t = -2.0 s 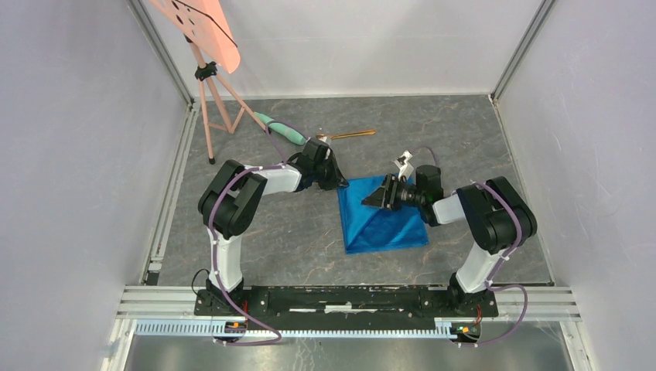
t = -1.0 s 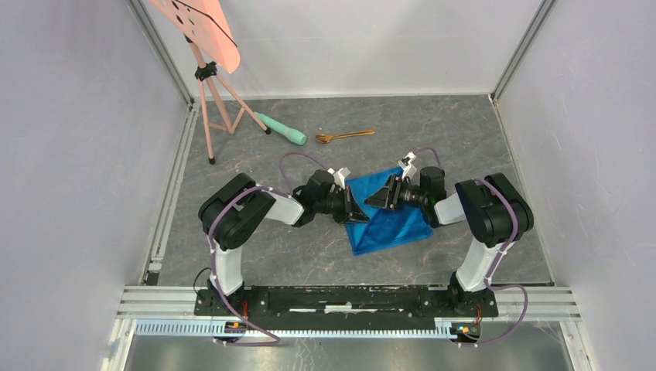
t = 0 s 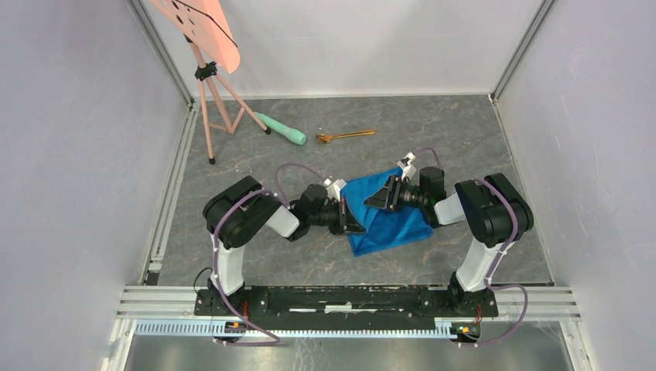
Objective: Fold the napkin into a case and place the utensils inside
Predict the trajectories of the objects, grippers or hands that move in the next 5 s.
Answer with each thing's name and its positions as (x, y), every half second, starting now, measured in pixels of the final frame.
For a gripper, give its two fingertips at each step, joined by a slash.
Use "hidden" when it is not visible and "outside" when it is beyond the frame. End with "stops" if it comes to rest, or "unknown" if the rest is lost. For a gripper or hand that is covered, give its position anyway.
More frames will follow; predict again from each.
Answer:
robot's left gripper: (366, 232)/(366, 232) (358, 246)/(358, 246) (372, 227)/(372, 227) (366, 237)/(366, 237) (361, 216)/(368, 216) (293, 213)/(309, 210) (290, 220)/(307, 217) (291, 221)/(307, 217) (290, 221)/(307, 218) (315, 223)/(331, 211) (337, 208)/(347, 195)
robot's right gripper: (365, 202)/(371, 204) (365, 202)/(371, 204) (367, 197)/(375, 198) (379, 183)/(387, 186) (383, 177)/(396, 175) (353, 234)/(364, 225) (349, 243)/(358, 235) (352, 246)/(360, 239) (355, 239)/(355, 239) (354, 242)/(354, 242) (353, 236)/(353, 236)

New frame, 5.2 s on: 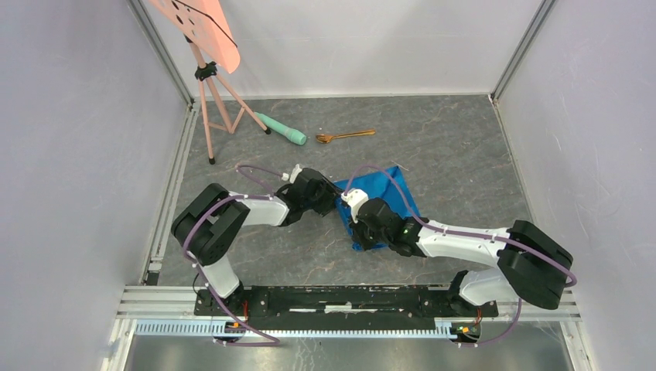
blue cloth napkin: (376, 208) (376, 208) (376, 208) (326, 220) (261, 234) (304, 237) (315, 221) (318, 219) (318, 219) (322, 220) (326, 221)
robot's left gripper: (337, 203)/(345, 192) (337, 197)/(340, 193) (335, 194)/(336, 193) (311, 202)/(311, 202) (257, 180)/(257, 180) (322, 200)/(322, 200) (338, 187)/(348, 185) (323, 186)/(339, 184) (306, 204)/(322, 201) (304, 206)/(320, 203) (294, 202)/(310, 198)
robot's right gripper: (353, 237)/(353, 237) (354, 238)/(354, 238) (352, 237)/(352, 237) (336, 245)/(336, 245) (289, 241)/(289, 241) (342, 246)/(342, 246) (359, 246)/(365, 242) (361, 238)/(373, 232) (350, 243)/(364, 234) (361, 238)/(361, 238) (365, 243)/(371, 239)

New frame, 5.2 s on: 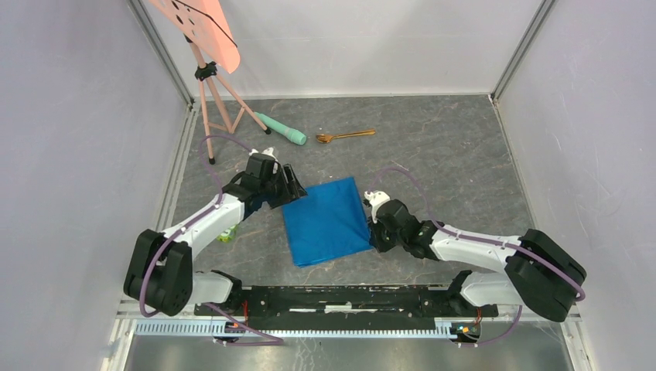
robot's left gripper: (291, 199)/(306, 194) (289, 198)/(303, 191) (286, 194)/(300, 187) (283, 196)/(297, 189) (280, 197)/(293, 190) (283, 193)/(298, 185) (284, 192)/(299, 184) (268, 195)/(288, 183) (240, 205)/(262, 188) (238, 208)/(259, 191) (241, 211)/(263, 194)
robot's right gripper: (371, 241)/(371, 241) (356, 206)/(368, 201) (344, 181)/(355, 178) (350, 180)/(351, 180) (350, 179)/(353, 178) (351, 213)/(363, 204) (376, 226)/(383, 222) (354, 224)/(372, 208) (315, 267)/(327, 253) (321, 268)/(332, 256) (327, 258)/(327, 258)

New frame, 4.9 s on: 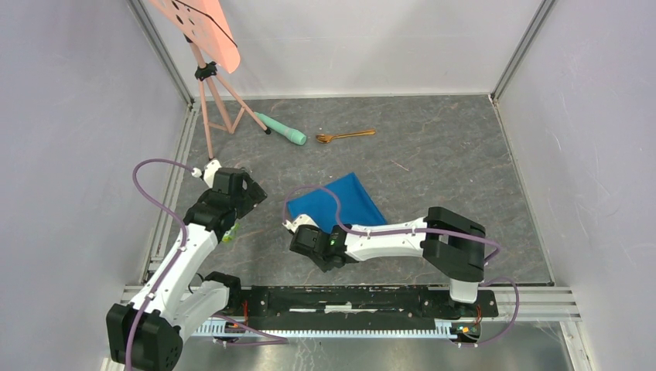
robot's left gripper: (238, 210)/(260, 192) (272, 222)/(290, 206) (293, 217)/(303, 204) (295, 208)/(296, 208) (301, 202)/(301, 202) (310, 199)/(310, 199) (293, 211)/(309, 201) (295, 213)/(310, 199) (298, 208)/(310, 197) (303, 204)/(309, 199) (295, 201)/(295, 201)
robot's right gripper: (326, 259)/(327, 258) (327, 253)/(327, 253) (330, 248)/(330, 248) (331, 250)/(331, 250) (339, 261)/(339, 261) (351, 256)/(351, 256) (352, 259)/(352, 259) (345, 252)/(345, 252) (345, 248)/(345, 248) (344, 246)/(344, 246) (333, 263)/(333, 263)

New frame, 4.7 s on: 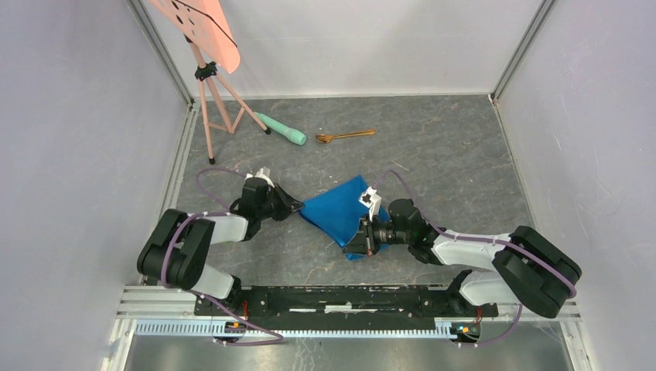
blue cloth napkin: (346, 214) (331, 225) (336, 224) (342, 224) (351, 226) (342, 224) (328, 224) (331, 224) (333, 222) (334, 218) (335, 214)
robot's left gripper: (302, 204)/(302, 204) (283, 210)/(283, 210) (289, 205)/(289, 205) (297, 199)/(297, 199) (311, 197)/(311, 197) (295, 200)/(295, 200) (285, 200)/(285, 200) (297, 200)/(297, 200) (298, 200)/(298, 200) (298, 198)/(298, 198) (295, 197)/(302, 196)
robot's right gripper: (343, 251)/(343, 251) (331, 263)/(331, 263) (338, 259)/(338, 259) (342, 261)/(342, 261) (348, 260)/(348, 260) (339, 262)/(339, 262) (331, 262)/(331, 262) (341, 260)/(341, 260) (345, 261)/(347, 258) (345, 252)/(352, 244) (355, 239)/(355, 239)

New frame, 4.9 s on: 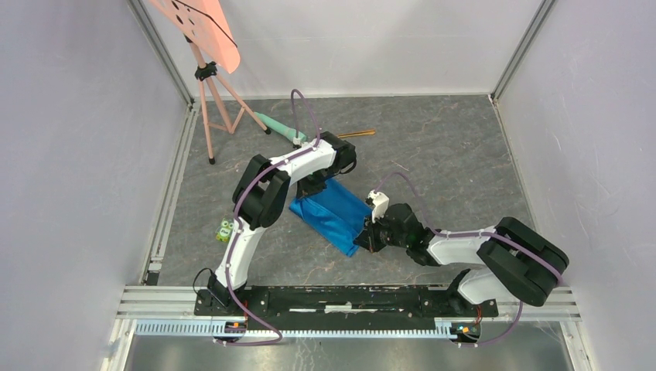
robot's right gripper: (355, 240)/(355, 240) (356, 238)/(356, 238) (356, 238)/(356, 238) (356, 238)/(356, 238) (355, 232)/(366, 224) (346, 229)/(355, 217) (354, 225)/(356, 222) (355, 225)/(360, 220) (345, 225)/(361, 209) (310, 220)/(313, 212) (311, 222)/(314, 217)

